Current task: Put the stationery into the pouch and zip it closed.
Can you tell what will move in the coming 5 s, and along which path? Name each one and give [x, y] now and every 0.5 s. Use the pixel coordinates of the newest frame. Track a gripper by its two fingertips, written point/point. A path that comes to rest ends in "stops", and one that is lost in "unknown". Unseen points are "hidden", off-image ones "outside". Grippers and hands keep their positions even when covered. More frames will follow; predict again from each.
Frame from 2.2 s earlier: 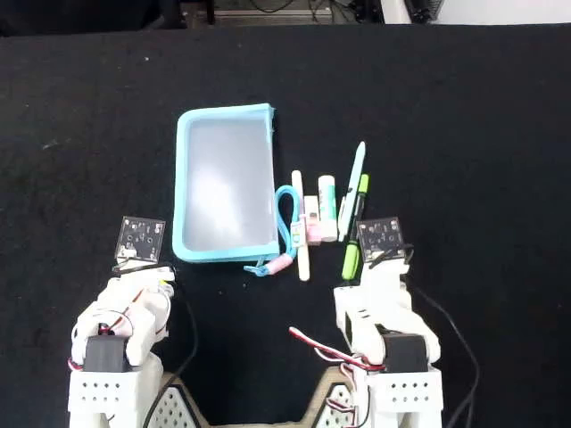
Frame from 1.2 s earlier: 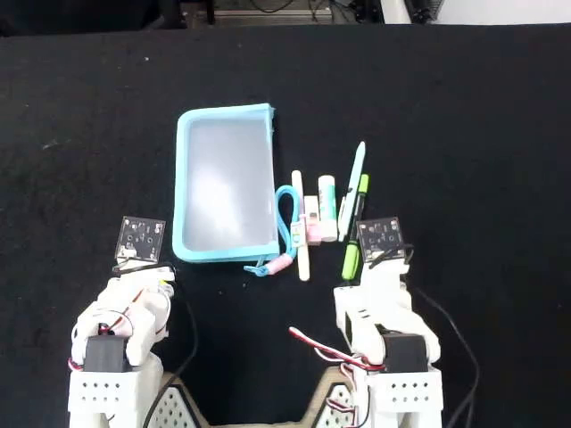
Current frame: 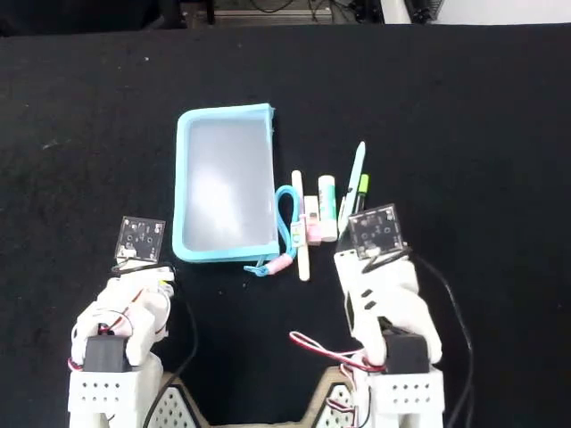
translucent blue zip pouch: [226, 184] [226, 184] [226, 184] [226, 183] [226, 183] [225, 184] [224, 185] [213, 179] [214, 186] [216, 192] [216, 193]
left gripper: [145, 287]/[153, 288] [77, 224]/[90, 223] [50, 196]/[65, 194] [83, 219]/[96, 218] [116, 243]/[127, 242] [123, 248]/[133, 247] stops
right gripper: [359, 244]/[368, 243] [387, 209]/[398, 206] [382, 199]/[396, 194] [326, 229]/[344, 219] [271, 258]/[291, 244] [266, 268]/[285, 254] [274, 272]/[289, 259] [277, 262]/[286, 255] [281, 268]/[289, 261] [284, 274]/[292, 267] [287, 281]/[300, 269]

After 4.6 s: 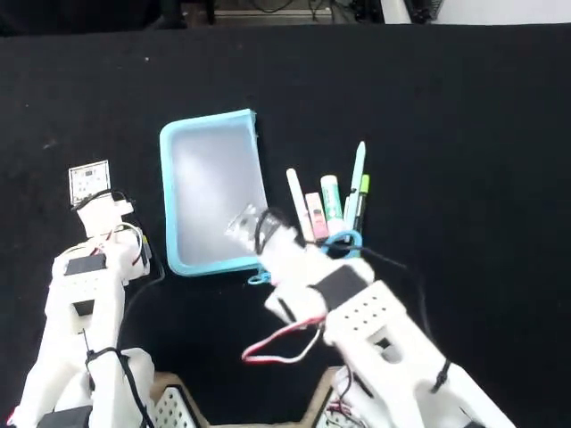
translucent blue zip pouch: [216, 193] [216, 193] [216, 193] [218, 198] [219, 202] [219, 202] [215, 191] [208, 174] [200, 158] [191, 151] [196, 159]
left gripper: [126, 250]/[136, 249] [126, 250]/[136, 249] [126, 250]/[136, 249] [126, 250]/[136, 249] [126, 250]/[136, 249] [126, 250]/[136, 249] [134, 245]/[143, 245] [147, 238]/[156, 239] [159, 234]/[168, 235] [164, 236]/[173, 238] [162, 232]/[171, 233]
right gripper: [285, 275]/[293, 268] [288, 282]/[302, 270] [286, 287]/[303, 273] [295, 294]/[307, 284] [290, 294]/[303, 283] [279, 288]/[292, 276] [271, 269]/[281, 259] [261, 240]/[270, 232] [249, 212]/[257, 206] [225, 201]/[233, 195] [204, 227]/[212, 221]

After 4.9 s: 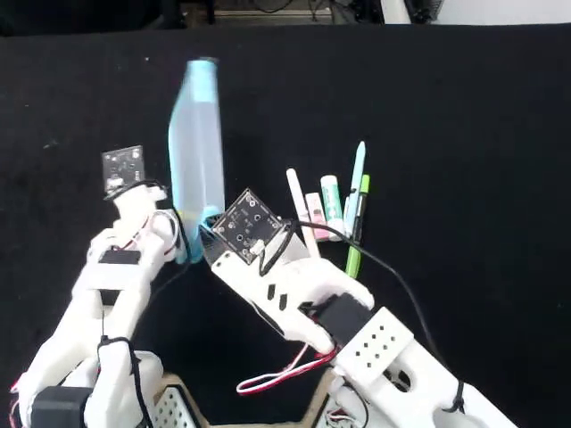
translucent blue zip pouch: [197, 160] [193, 155] [185, 155] [171, 165] [166, 168] [164, 167] [165, 167] [164, 167] stops
left gripper: [158, 233]/[167, 234] [177, 228]/[186, 229] [177, 223]/[186, 224] [134, 221]/[143, 220] [133, 218]/[144, 217] [148, 225]/[158, 225] [164, 240]/[173, 241] [177, 250]/[186, 252] [181, 240]/[191, 242] [182, 231]/[193, 233] [179, 221]/[190, 223]
right gripper: [203, 226]/[211, 220] [208, 231]/[216, 225] [209, 238]/[217, 232] [211, 250]/[219, 243] [216, 254]/[223, 247] [216, 254]/[223, 247] [217, 253]/[224, 246] [217, 252]/[224, 245] [219, 250]/[226, 243] [218, 242]/[226, 235] [215, 226]/[224, 219]

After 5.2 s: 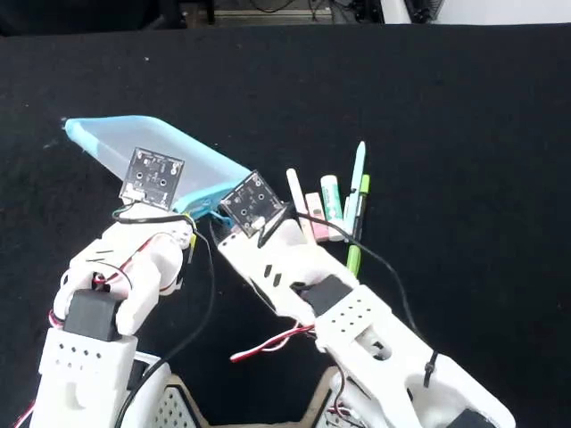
translucent blue zip pouch: [161, 164] [194, 168] [214, 178] [214, 194] [214, 194] [214, 194] [218, 199] [224, 206] [222, 203] [218, 197] [214, 191]
left gripper: [178, 217]/[189, 219] [149, 214]/[160, 215] [157, 224]/[167, 225] [166, 235]/[175, 236] [118, 203]/[125, 201] [111, 202]/[111, 197] [107, 201]/[103, 195] [107, 201]/[103, 195] [116, 203]/[113, 198] [138, 208]/[138, 204] [160, 213]/[163, 210]
right gripper: [214, 219]/[223, 213] [233, 207]/[243, 201] [233, 206]/[243, 201] [225, 221]/[235, 215] [241, 255]/[253, 245] [255, 272]/[272, 258] [271, 285]/[288, 272] [279, 289]/[293, 278] [272, 285]/[288, 272] [271, 279]/[284, 269] [270, 273]/[279, 266]

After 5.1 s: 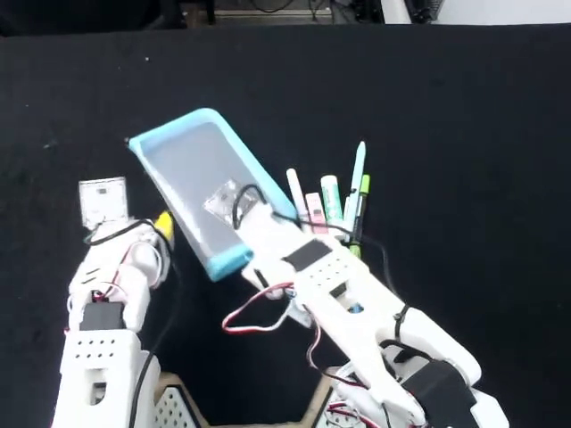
translucent blue zip pouch: [213, 190] [216, 194] [217, 195] [217, 195] [216, 194] [210, 183] [206, 175] [205, 173] [189, 167] [184, 165] [172, 169]
left gripper: [164, 214]/[168, 211] [197, 245]/[205, 247] [205, 256]/[214, 259] [199, 255]/[208, 258] [195, 252]/[204, 255] [189, 249]/[198, 252] [187, 244]/[203, 251] [188, 231]/[207, 240] [167, 230]/[178, 233] [134, 217]/[142, 218] [102, 189]/[110, 191]
right gripper: [269, 272]/[278, 265] [278, 278]/[287, 271] [276, 283]/[290, 271] [269, 286]/[289, 270] [266, 277]/[280, 266] [256, 251]/[264, 244] [247, 238]/[256, 231] [247, 238]/[255, 231] [247, 238]/[255, 231] [257, 224]/[266, 217] [268, 214]/[277, 207]

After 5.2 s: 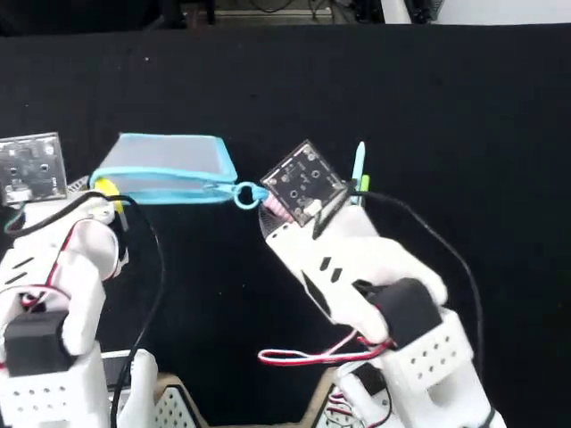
translucent blue zip pouch: [166, 170] [177, 182] [178, 181] [177, 179] [184, 185] [190, 191] [186, 190] stops
left gripper: [90, 177]/[98, 179] [105, 174]/[113, 177] [117, 169]/[126, 169] [111, 168]/[120, 167] [116, 175]/[125, 174] [123, 182]/[132, 181] [118, 180]/[127, 179] stops
right gripper: [272, 211]/[282, 203] [280, 198]/[290, 190] [280, 202]/[290, 193] [279, 200]/[289, 192] [285, 205]/[295, 197] [293, 210]/[303, 202] [304, 212]/[317, 202] [323, 198]/[348, 184] [360, 183]/[380, 179] [340, 185]/[365, 180] [331, 188]/[352, 184]

